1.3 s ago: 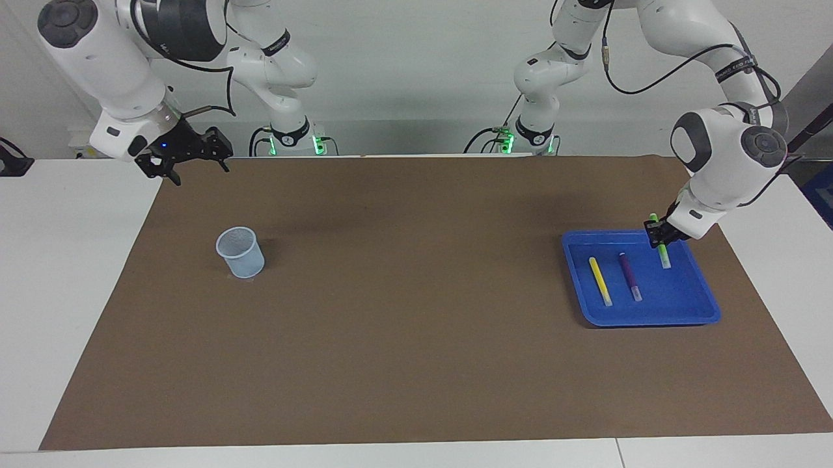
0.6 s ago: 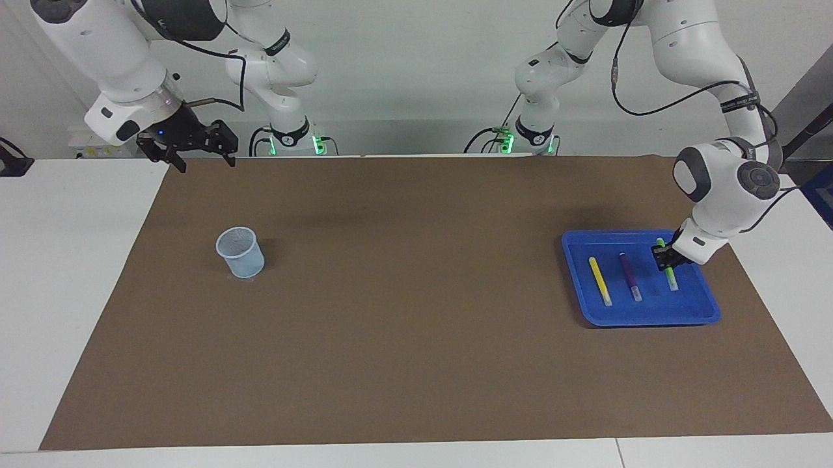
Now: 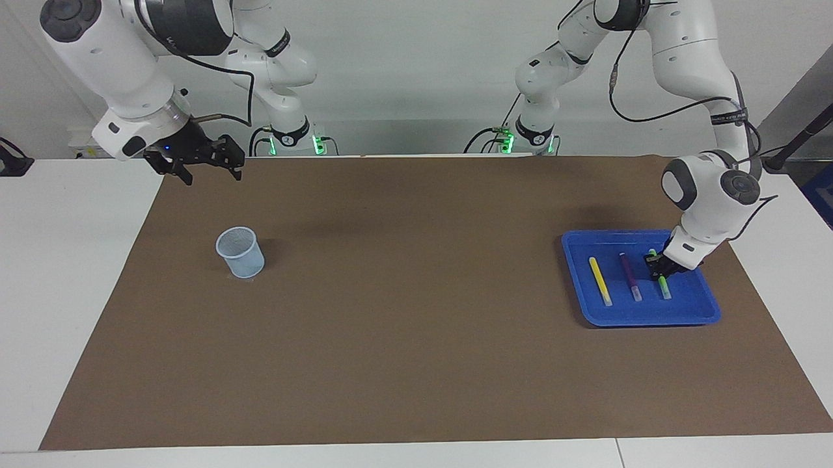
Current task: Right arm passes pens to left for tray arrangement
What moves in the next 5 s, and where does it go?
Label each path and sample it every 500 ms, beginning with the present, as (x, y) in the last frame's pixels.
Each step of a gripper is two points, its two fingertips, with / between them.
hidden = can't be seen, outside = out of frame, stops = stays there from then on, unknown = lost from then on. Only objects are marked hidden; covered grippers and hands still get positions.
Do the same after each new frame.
robot's left gripper: (656, 279)/(662, 279) (645, 279)/(672, 277) (647, 275)/(681, 273) (660, 267)/(696, 264) (663, 247)/(702, 243) (645, 232)/(684, 225) (635, 208)/(676, 200) (641, 184)/(682, 176) (623, 176)/(666, 171) (629, 176)/(672, 171) (626, 185)/(669, 180)
robot's right gripper: (192, 180)/(238, 176) (198, 175)/(244, 170) (195, 167)/(241, 162) (190, 169)/(236, 164) (167, 163)/(215, 161) stops

